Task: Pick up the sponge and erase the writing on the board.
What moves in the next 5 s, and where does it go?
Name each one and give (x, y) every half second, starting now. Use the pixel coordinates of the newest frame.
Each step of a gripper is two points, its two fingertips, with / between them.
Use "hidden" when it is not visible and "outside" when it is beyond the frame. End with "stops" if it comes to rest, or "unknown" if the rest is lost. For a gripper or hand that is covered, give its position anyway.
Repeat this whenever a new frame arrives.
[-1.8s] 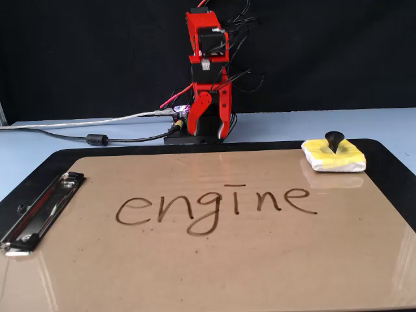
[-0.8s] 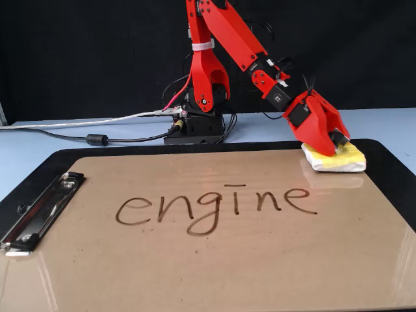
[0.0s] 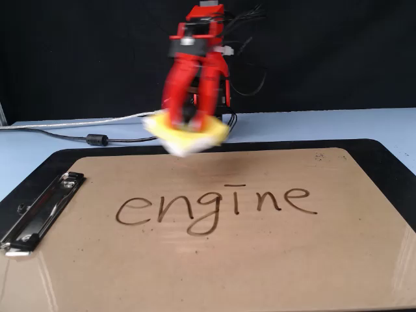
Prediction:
yellow and white sponge with black knob: (187, 133) (146, 174) (135, 187) (132, 193) (136, 194) (162, 183) (157, 205) (164, 197) (188, 176) (187, 186) (191, 179)
red robot gripper: (176, 127)/(197, 129) (131, 167)/(147, 172) (116, 181)/(131, 186) (110, 187)/(123, 192) (113, 189)/(124, 193) (144, 181)/(155, 183) (139, 201)/(151, 204) (146, 196)/(158, 197) (175, 178)/(187, 178) (172, 186)/(185, 187) (178, 180)/(190, 181)

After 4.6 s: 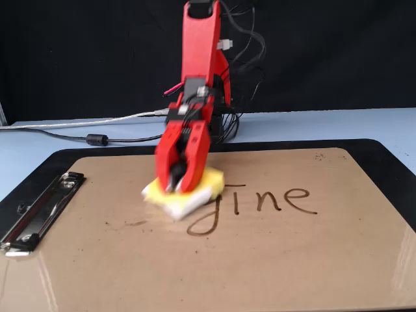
yellow and white sponge with black knob: (183, 191) (193, 175) (211, 173) (219, 213) (204, 206) (205, 192) (217, 174) (230, 163) (241, 170) (256, 176) (277, 186)
red robot gripper: (167, 190)/(181, 191) (181, 177)/(192, 178) (202, 178)/(214, 177) (211, 220)/(225, 219) (191, 212)/(205, 211) (194, 197)/(208, 196) (209, 180)/(222, 178) (226, 169)/(238, 167) (239, 176)/(252, 173) (256, 181)/(270, 178) (280, 191)/(294, 187)

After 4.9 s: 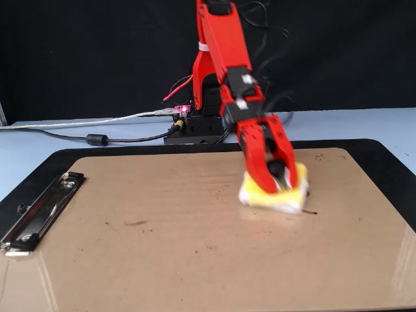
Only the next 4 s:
yellow and white sponge with black knob: (274, 186) (289, 184) (304, 182) (314, 171) (317, 138) (328, 150) stops
red robot gripper: (276, 192)/(291, 188) (293, 189)/(308, 184) (310, 186)/(325, 181) (323, 175)/(336, 167) (328, 139)/(339, 129) (315, 132)/(335, 120) (225, 109)/(257, 106) (194, 135)/(222, 136) (194, 135)/(222, 136)

